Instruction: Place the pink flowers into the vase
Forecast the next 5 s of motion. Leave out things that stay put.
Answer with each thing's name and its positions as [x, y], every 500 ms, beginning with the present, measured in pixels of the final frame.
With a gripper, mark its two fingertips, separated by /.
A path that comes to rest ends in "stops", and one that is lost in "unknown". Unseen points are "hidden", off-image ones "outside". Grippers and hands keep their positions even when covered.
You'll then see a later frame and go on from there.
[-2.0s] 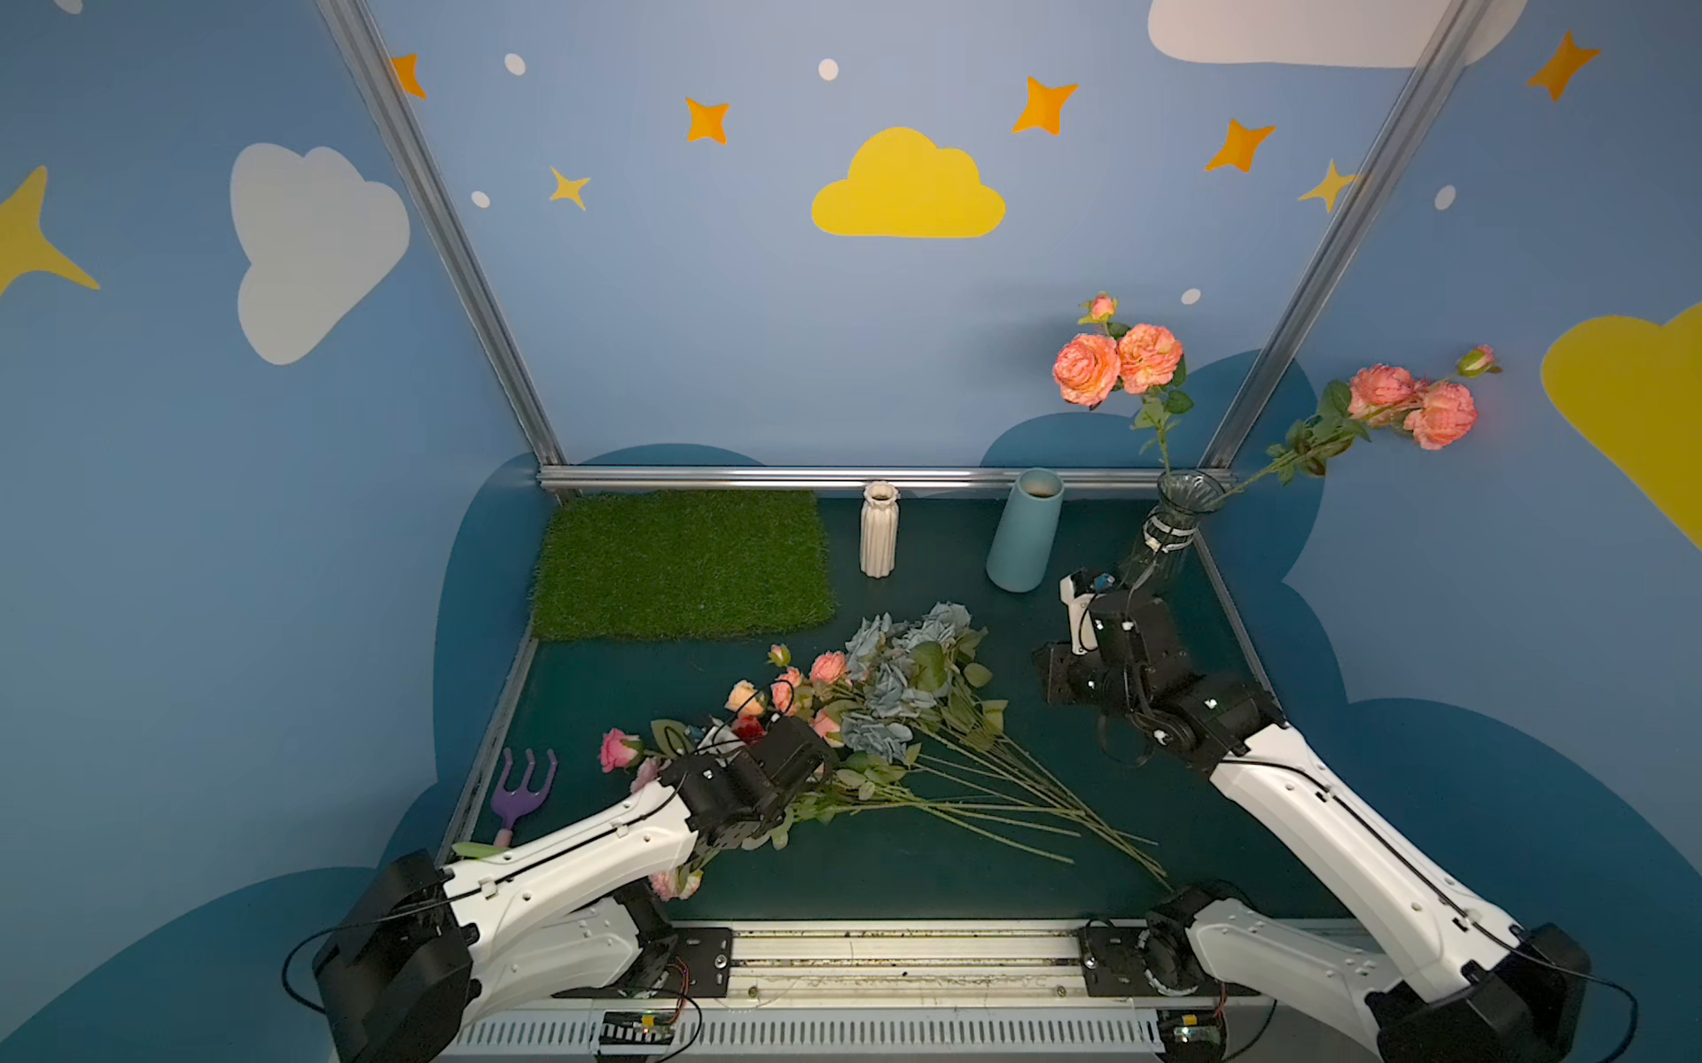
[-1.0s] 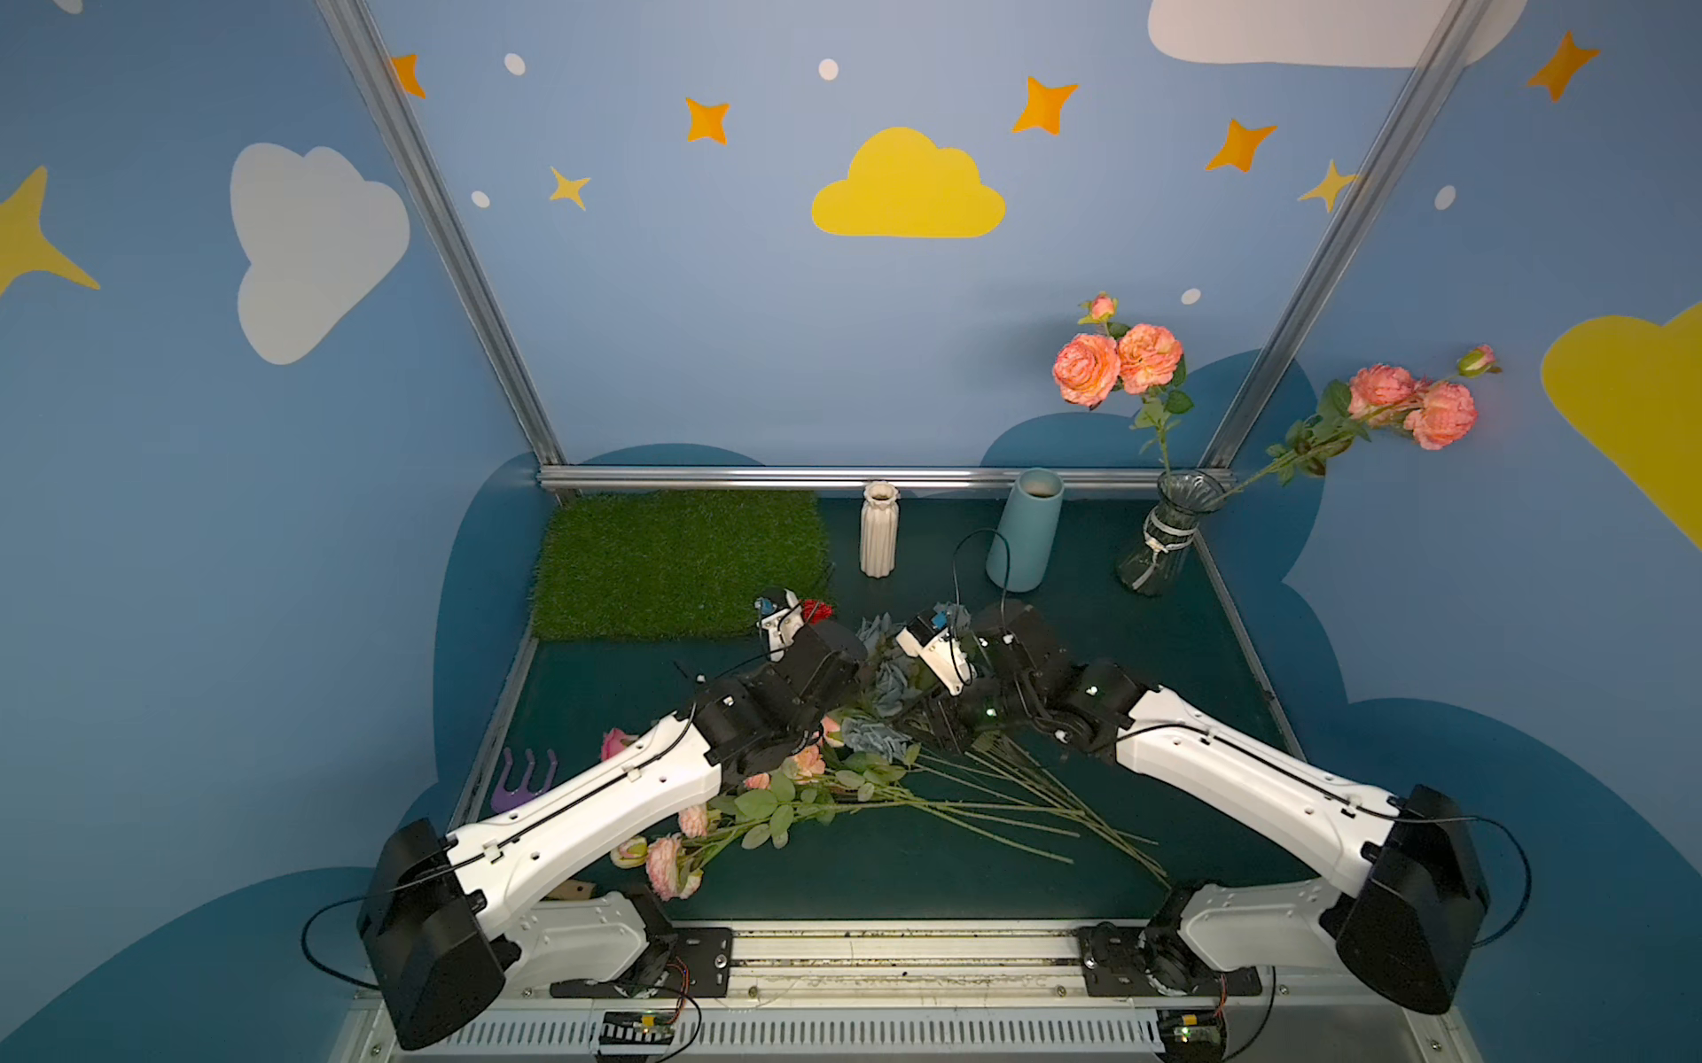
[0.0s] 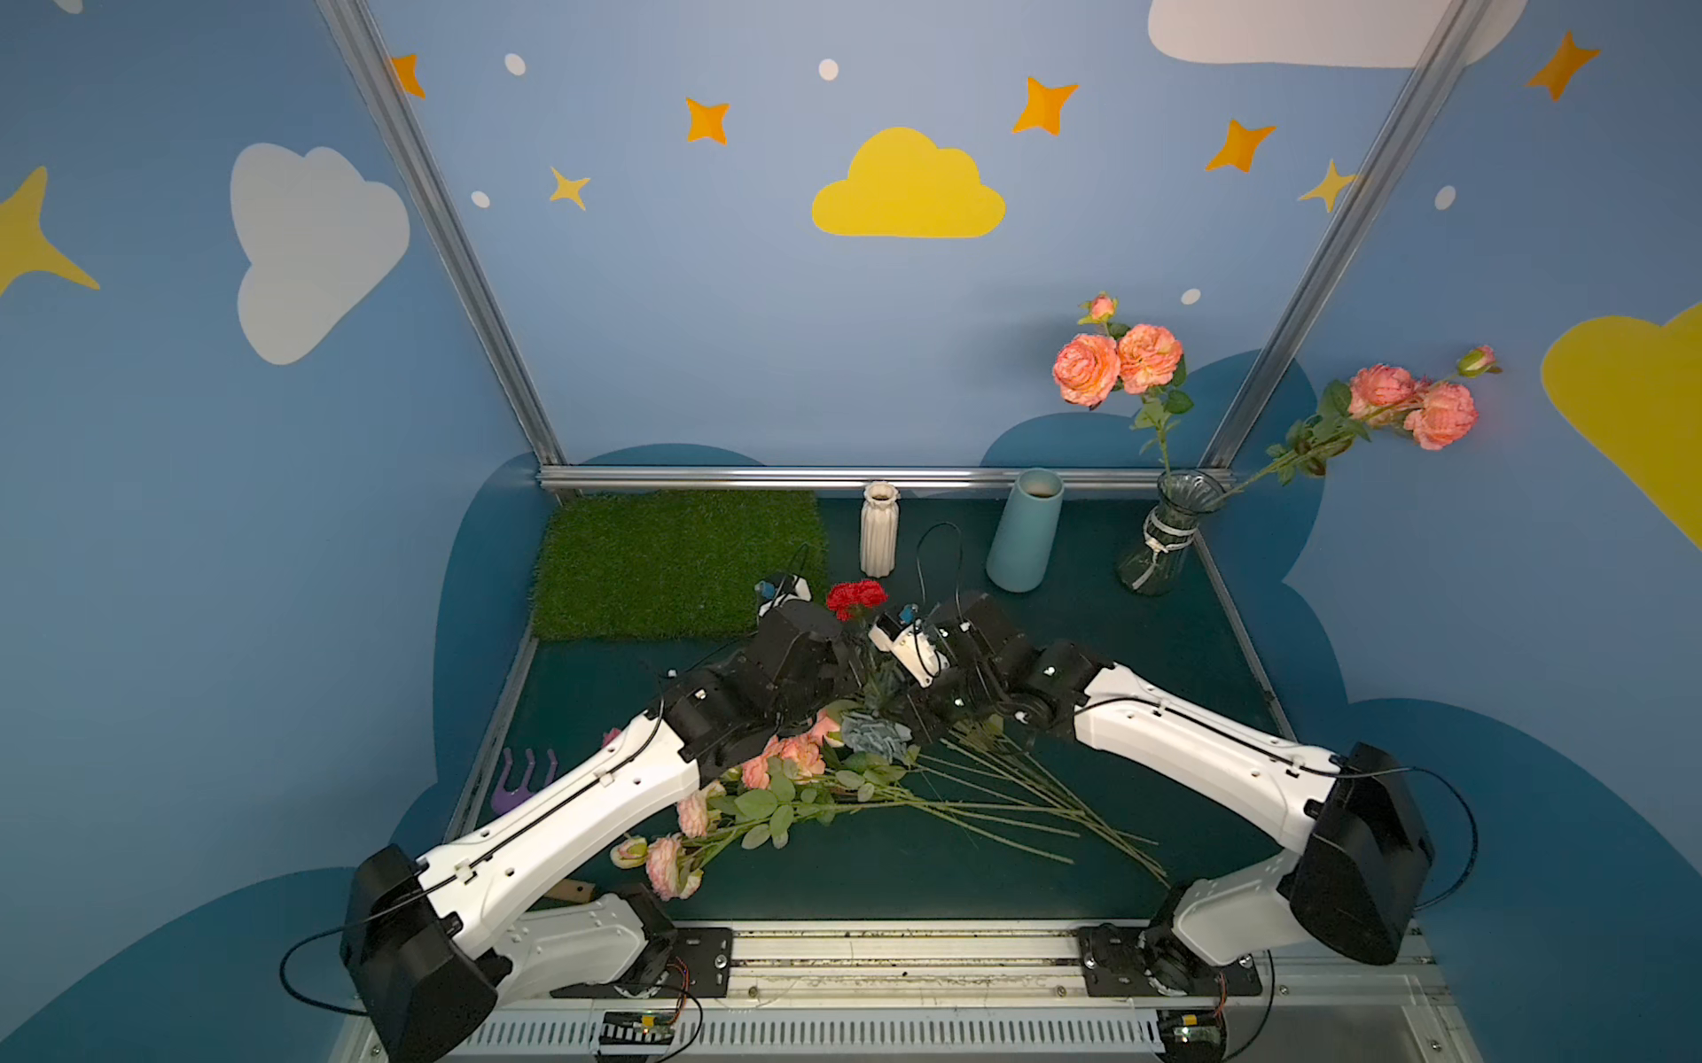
red carnation: [880, 646] [970, 620] [1071, 638] [1128, 654] stops
left gripper: [880, 670]/[886, 662] [859, 700]/[859, 668] [821, 716]/[821, 686] [792, 741]/[795, 712] [798, 774]/[807, 746] [828, 804]/[837, 778] [841, 822]/[847, 794] stops
right gripper: [891, 707]/[883, 688] [981, 692]/[977, 684] [1070, 684]/[1075, 678] [1122, 680]/[1141, 675] [1082, 673]/[1105, 667] [1046, 678]/[1055, 656] [1027, 686]/[1027, 656] stops

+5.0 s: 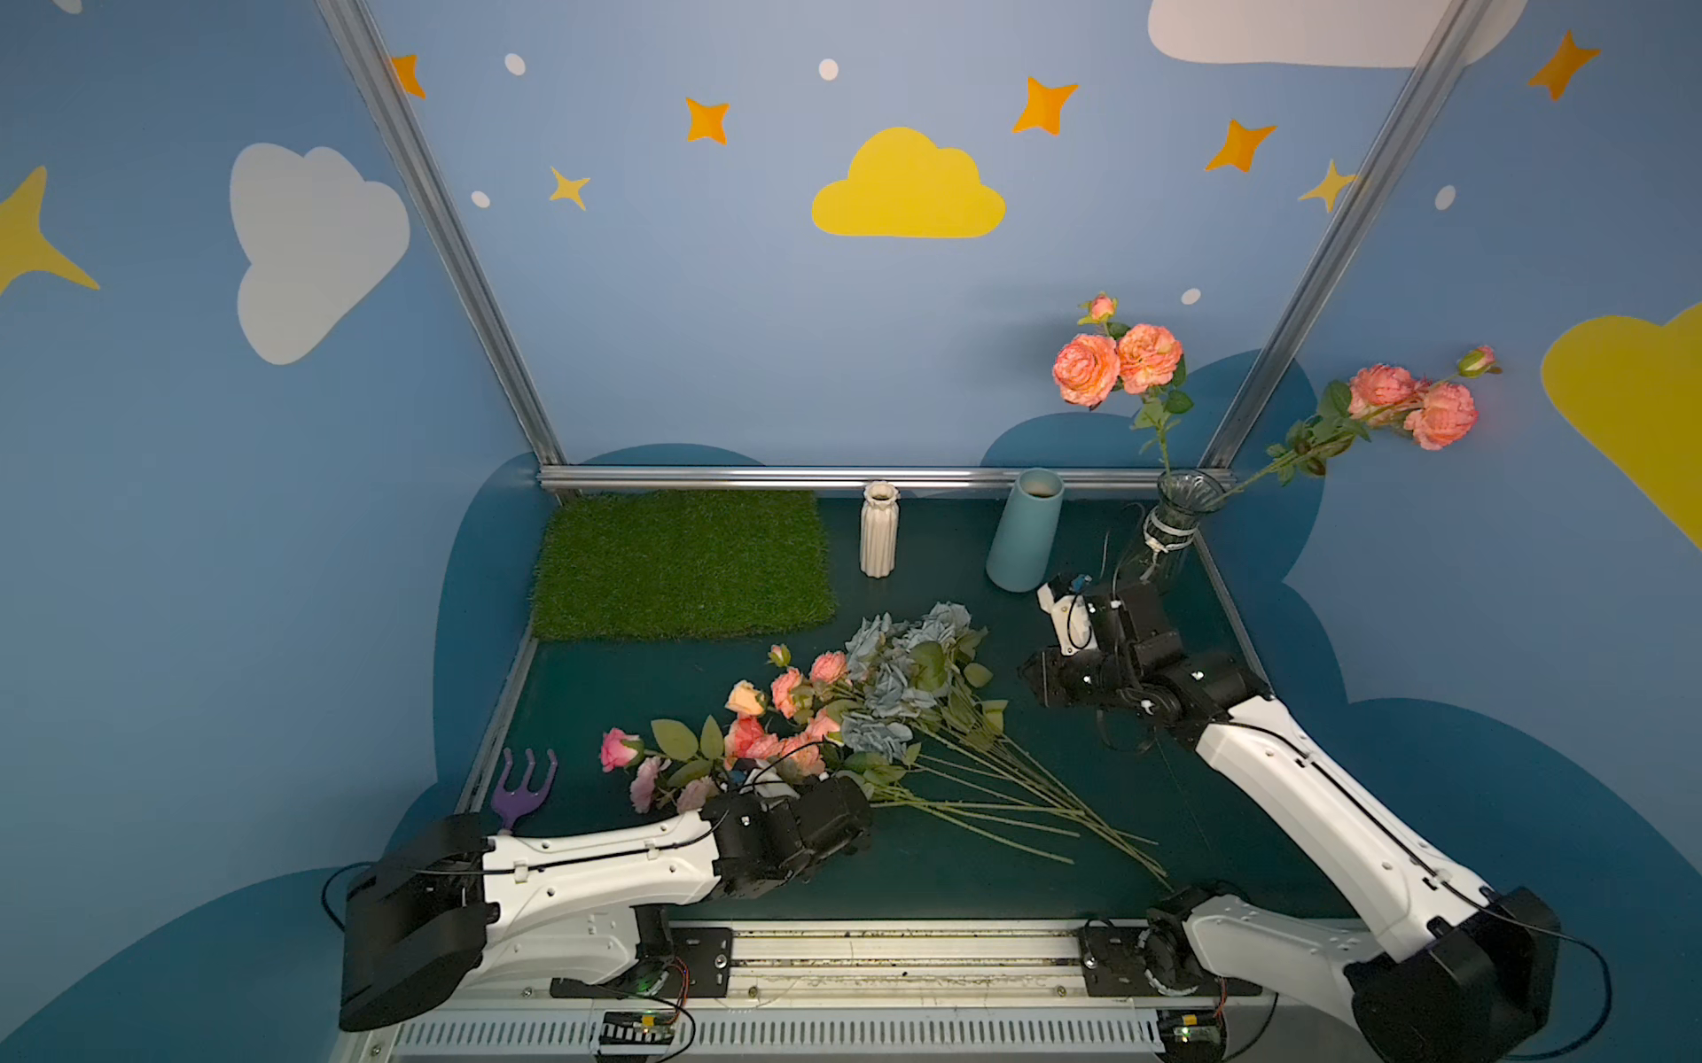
pale pink rose stem: [792, 819] [792, 819] [792, 819] [792, 812] [792, 811] [792, 811] [792, 809] [790, 784] [792, 753] [806, 697] [845, 645]
left gripper: [838, 824]/[843, 795] [830, 819]/[835, 789] [832, 808]/[838, 789] [848, 795]/[853, 783] [851, 794]/[856, 783] [855, 796]/[860, 786] [860, 795]/[866, 785] [860, 795]/[865, 786] [872, 790]/[877, 782] [900, 754]/[905, 746] [917, 710]/[920, 701]

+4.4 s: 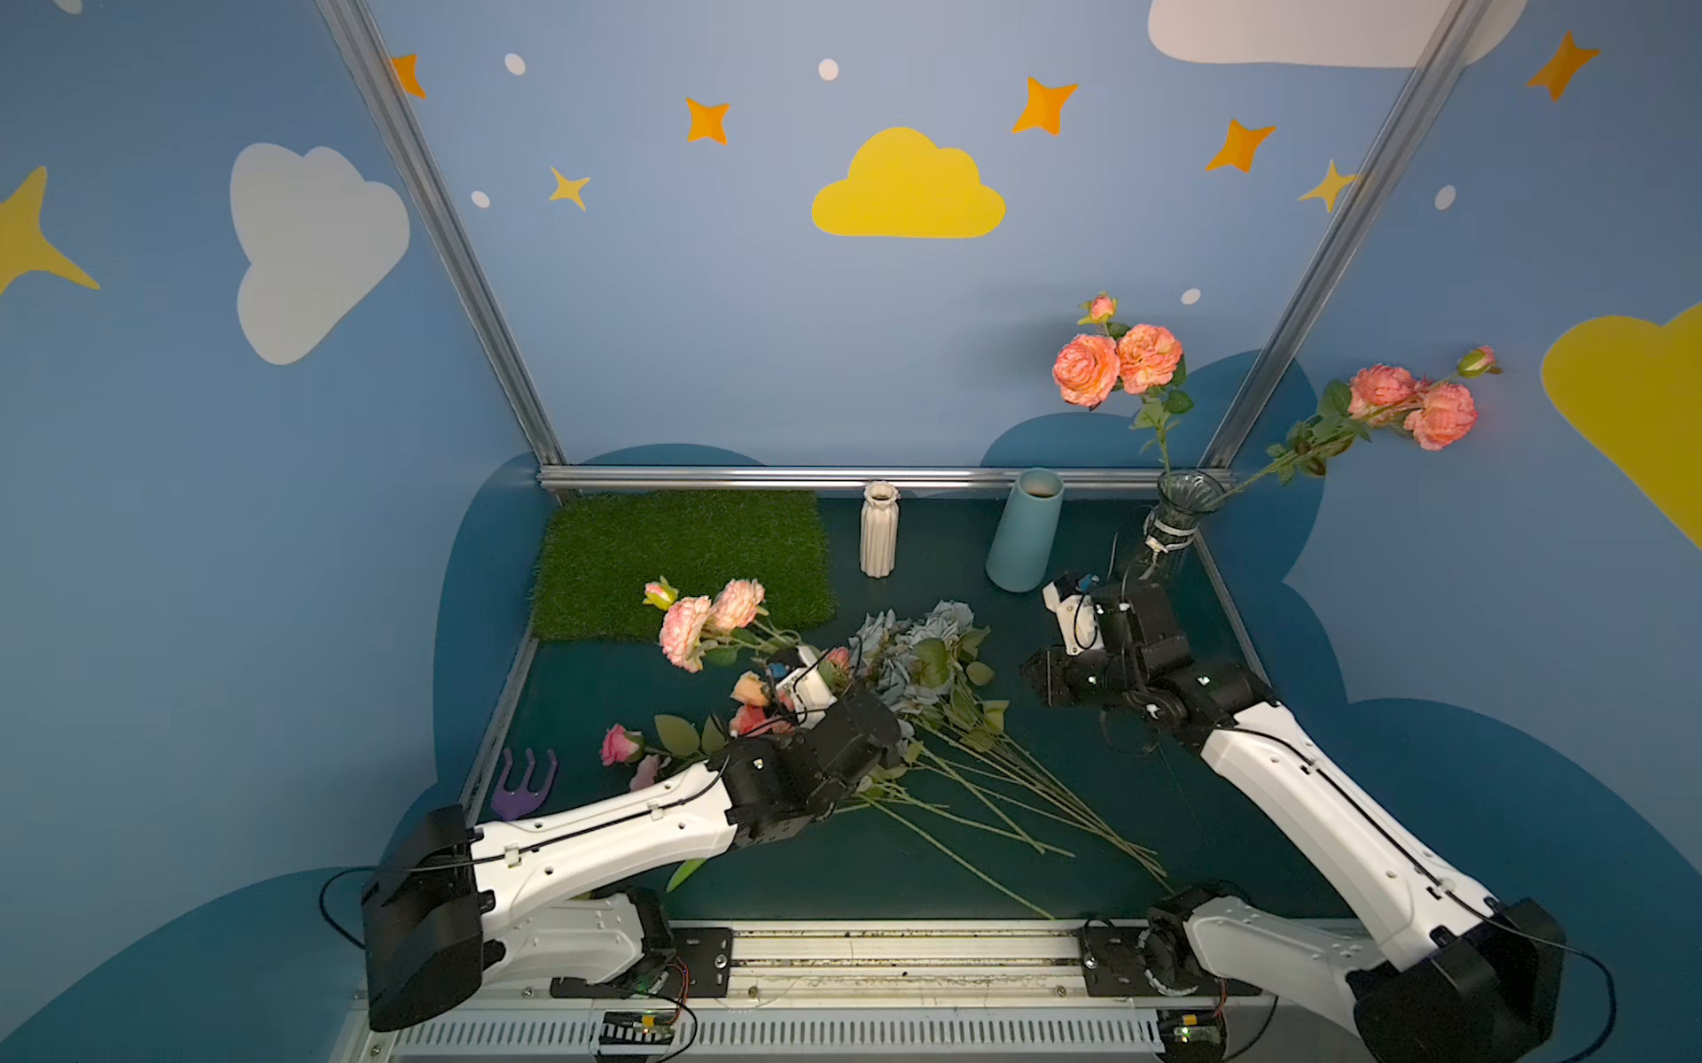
pale pink rose stem: [798, 707] [837, 656] [876, 604] [908, 561] [925, 538] [991, 446] [1085, 328] [1165, 283] [1245, 239] [1274, 227] [1250, 282]
left gripper: [896, 763]/[902, 755] [913, 719]/[917, 710] [930, 675]/[932, 666] [945, 639]/[945, 628] [954, 640]/[951, 619] [937, 655]/[931, 615] [899, 663]/[894, 622] [894, 659]/[888, 621] [889, 656]/[881, 620] stops
right gripper: [1024, 691]/[1024, 662] [999, 686]/[997, 657] [974, 681]/[971, 652] [953, 679]/[947, 650] [960, 668]/[955, 646] [1004, 605]/[1004, 595] [1061, 534]/[1064, 524] [1106, 506]/[1111, 498] [1151, 479]/[1158, 473] [1172, 469]/[1180, 463] [1165, 486]/[1173, 480]

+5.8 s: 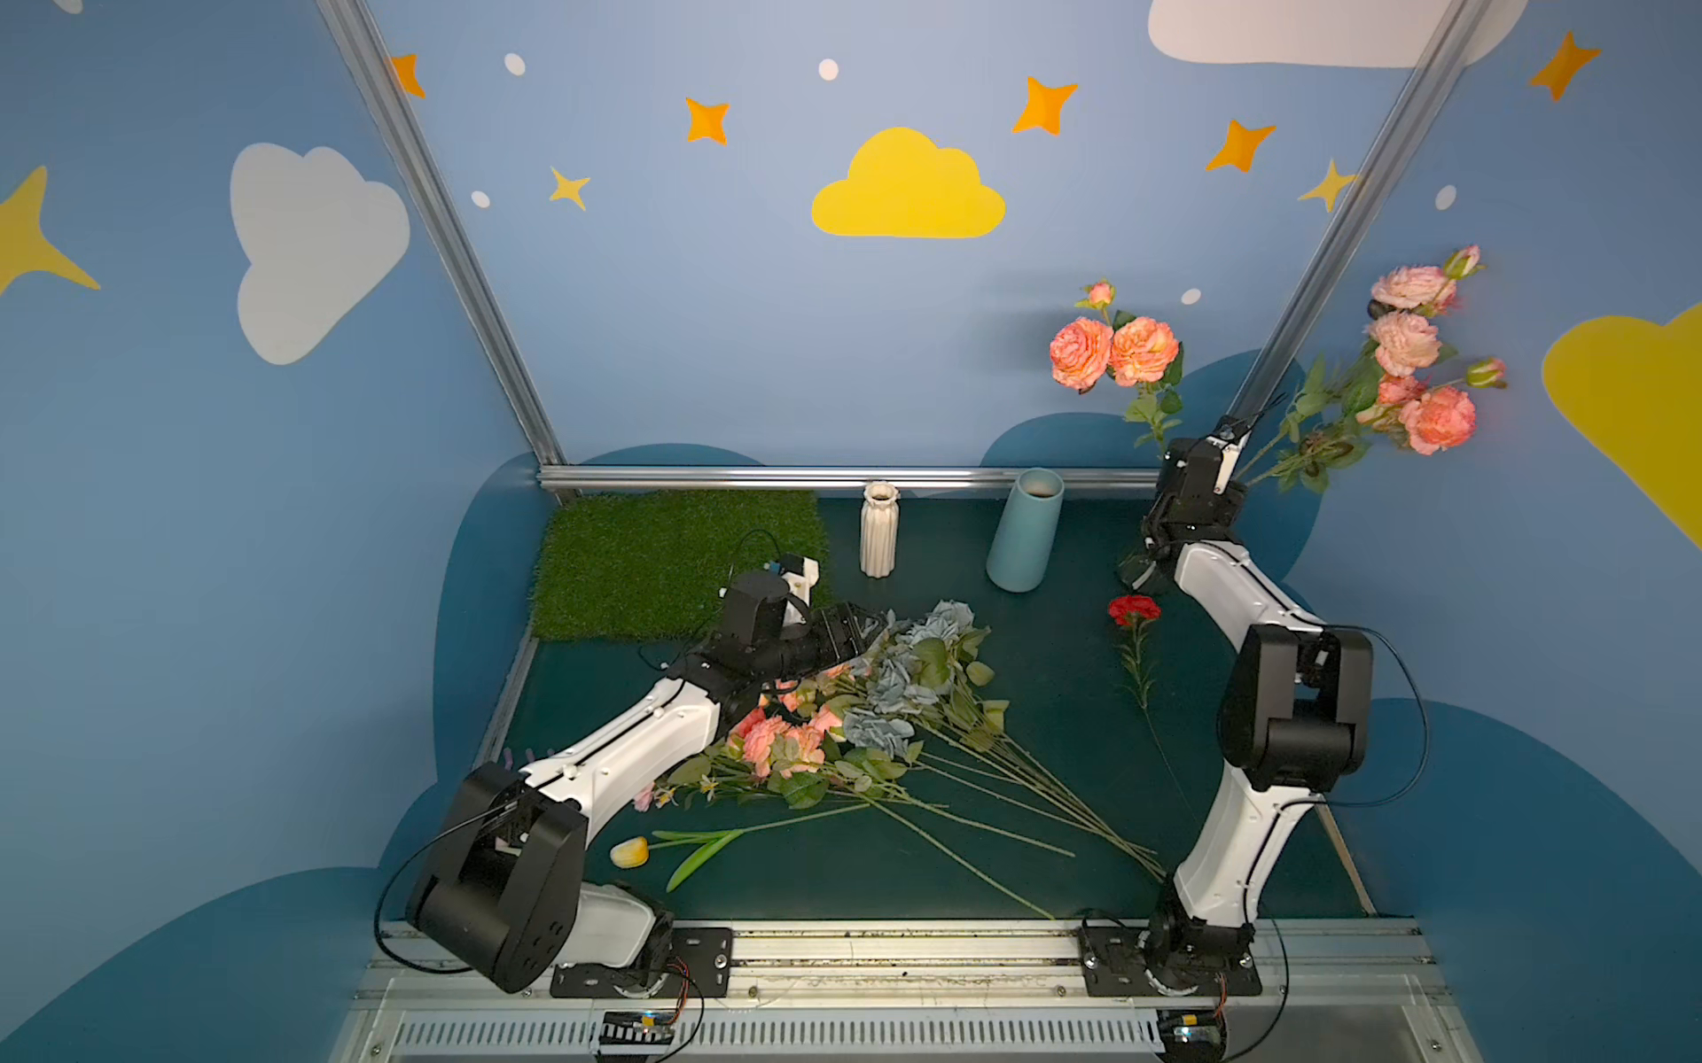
left gripper: [880, 646]/[872, 614] [910, 651]/[902, 619] [910, 691]/[907, 659] [894, 762]/[898, 732] [873, 773]/[880, 745] [851, 769]/[859, 743] [828, 766]/[839, 742] [857, 769]/[868, 745] [902, 784]/[915, 760] [918, 787]/[931, 763] [912, 795]/[923, 773]
right gripper: [1181, 510]/[1197, 508] [1154, 526]/[1178, 526] [1093, 622]/[1114, 625] [1073, 668]/[1079, 644] [1059, 681]/[1061, 652] [1046, 686]/[1047, 657] [1033, 691]/[1033, 661] stops

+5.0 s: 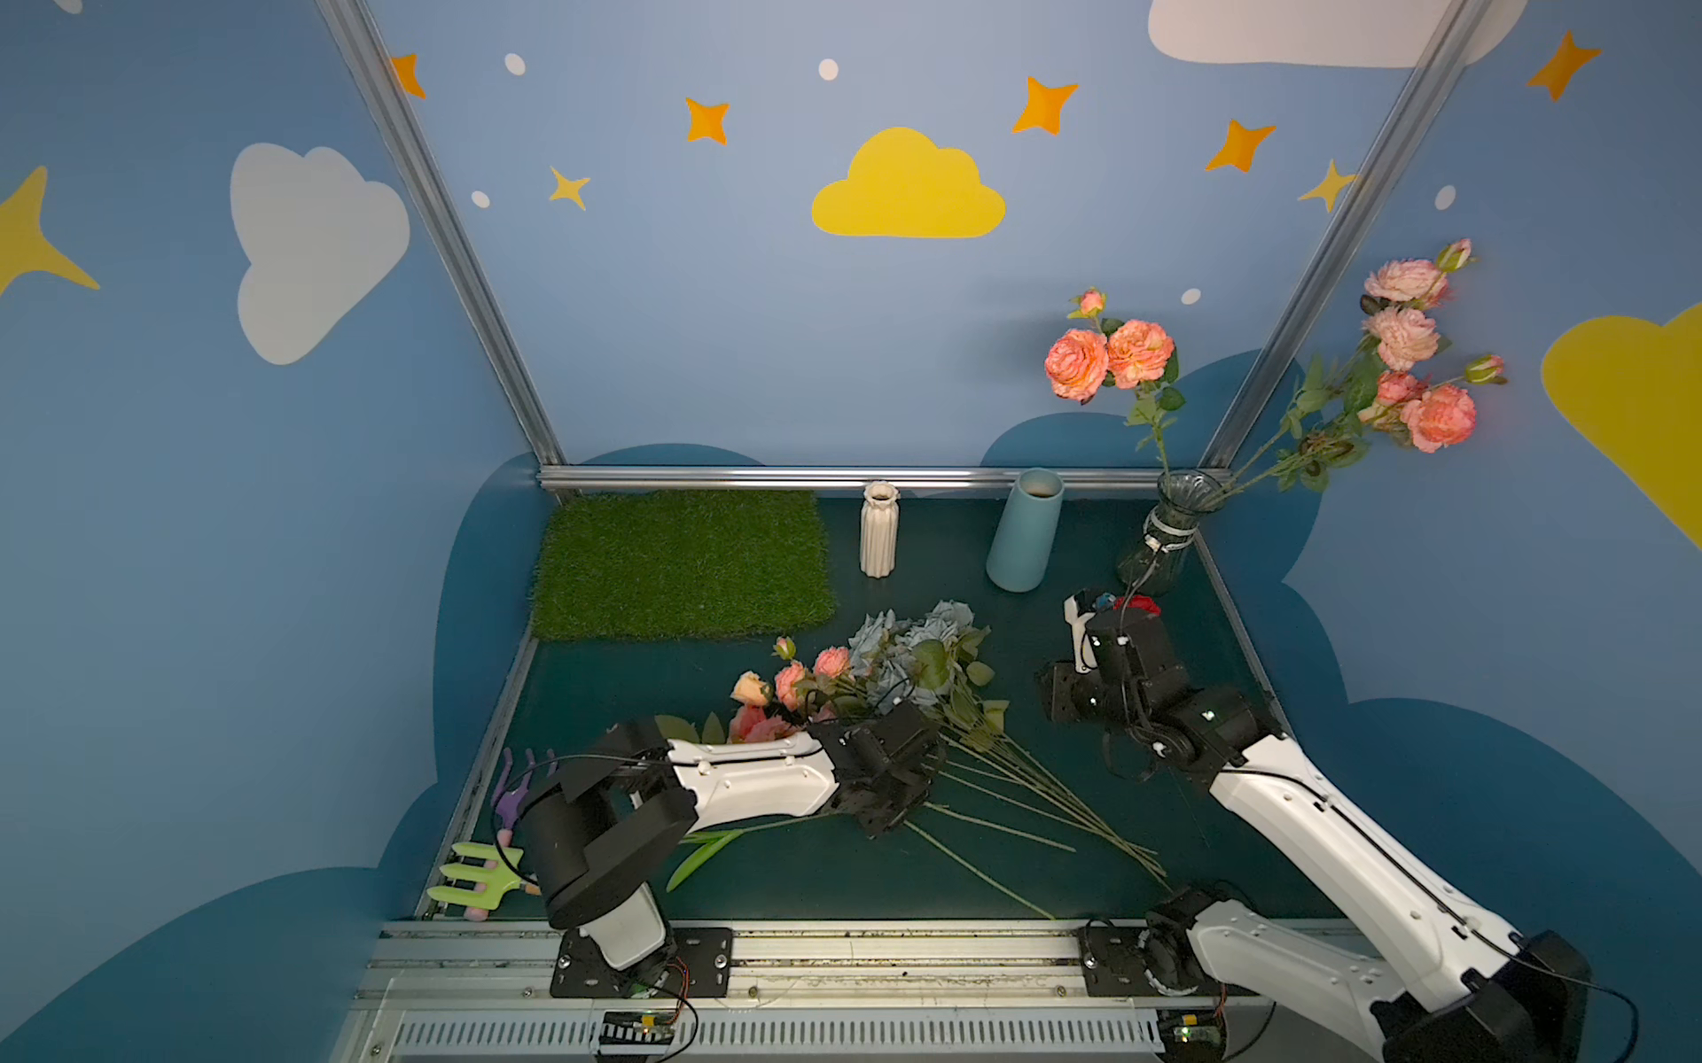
coral pink rose stem: [856, 768] [857, 764] [859, 758] [859, 751] [859, 743] [856, 733] [844, 678] [832, 623] [841, 581] [882, 559] [904, 549]
left gripper: [912, 795]/[923, 773] [915, 791]/[924, 774] [919, 785]/[925, 776] [919, 783]/[925, 775] [918, 782]/[924, 774] [918, 779]/[923, 771] [901, 736]/[906, 727] [885, 693]/[890, 683] [887, 659]/[890, 648] [916, 638]/[915, 627] [933, 628]/[930, 618]
right gripper: [1040, 702]/[1040, 672] [1040, 702]/[1040, 672] [1040, 702]/[1040, 672] [1041, 702]/[1041, 672] [1042, 702]/[1042, 672] [1042, 702]/[1042, 672] [1029, 684]/[1028, 653] [1016, 667]/[1014, 634] [994, 654]/[992, 622] [960, 648]/[958, 622] [942, 647]/[939, 623]

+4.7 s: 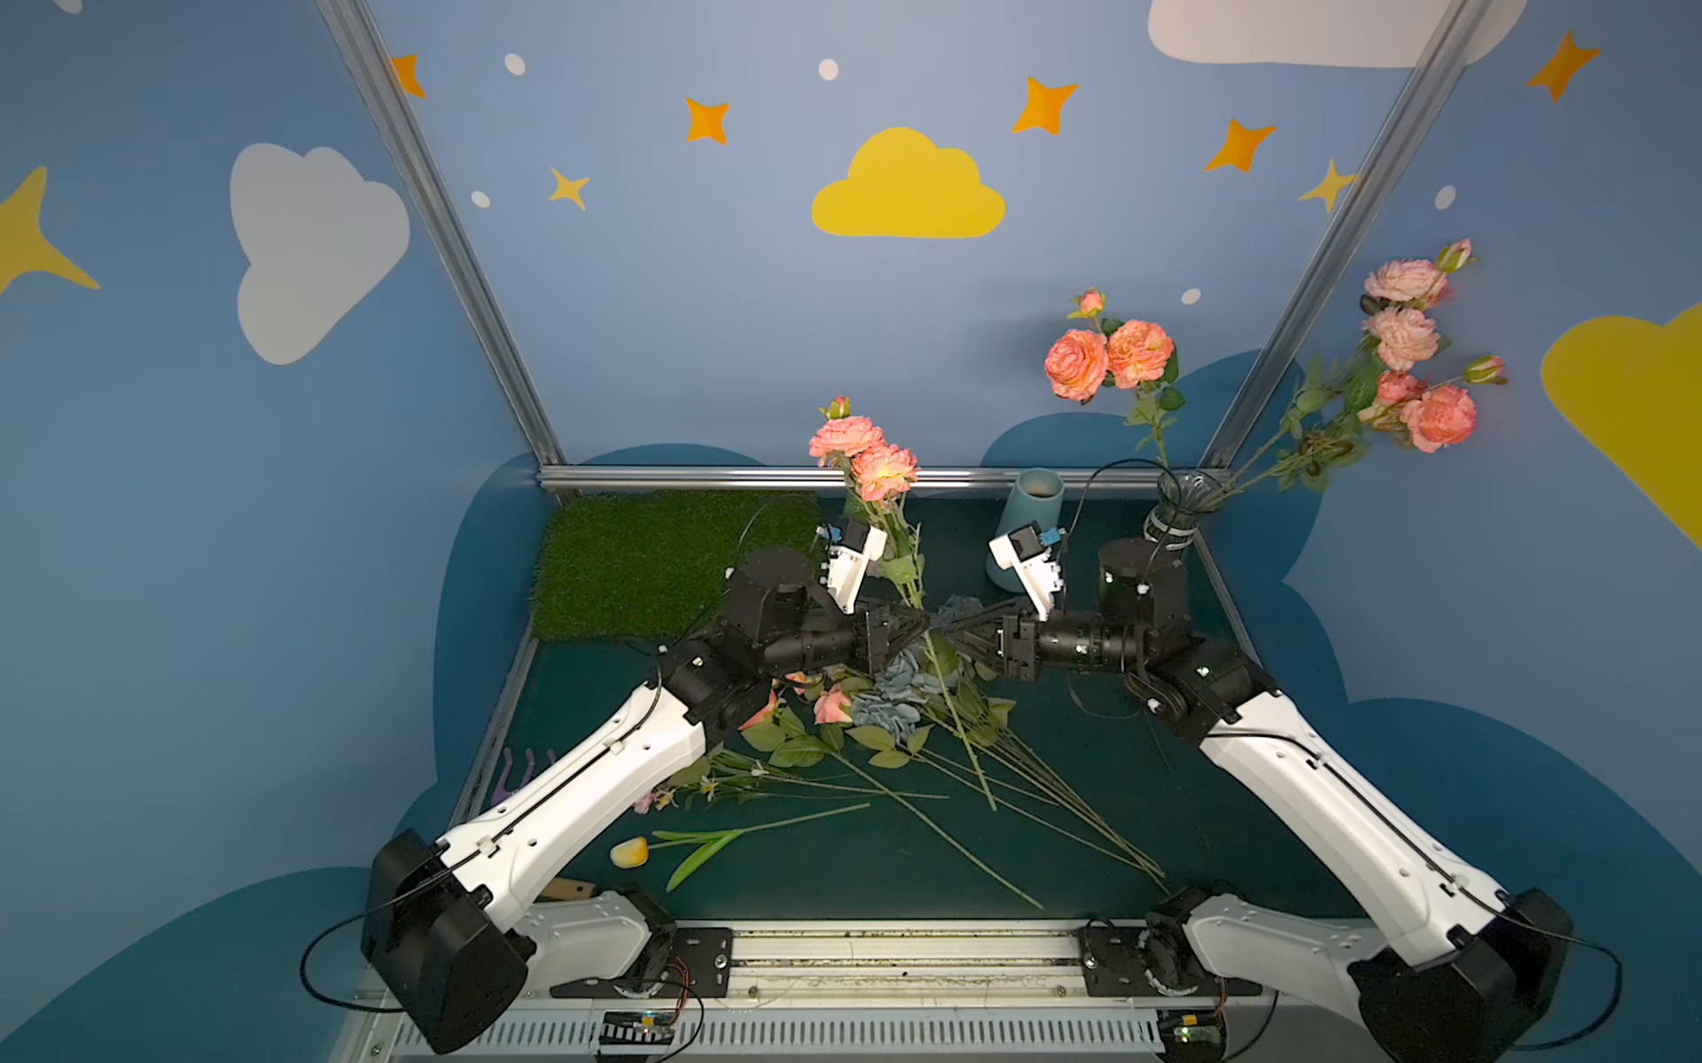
coral pink rose stem: [899, 550] [907, 547] [911, 547] [946, 503] [974, 419] [983, 290] [1009, 259] [1006, 322] [1012, 389] [1026, 414] [1024, 410]
left gripper: [928, 630]/[925, 619] [936, 627]/[933, 617] [943, 634]/[940, 619] [920, 649]/[916, 622] [898, 660]/[893, 625] [889, 662]/[884, 627] stops
right gripper: [947, 646]/[944, 622] [939, 648]/[936, 625] [941, 651]/[940, 636] [966, 609]/[970, 600] [985, 539]/[993, 534] [989, 445]/[997, 442] [1012, 416]/[1020, 414] [1011, 453]/[1018, 450] [1011, 490]/[1022, 488] [1016, 491]/[1040, 491] [1032, 487]/[1058, 487]

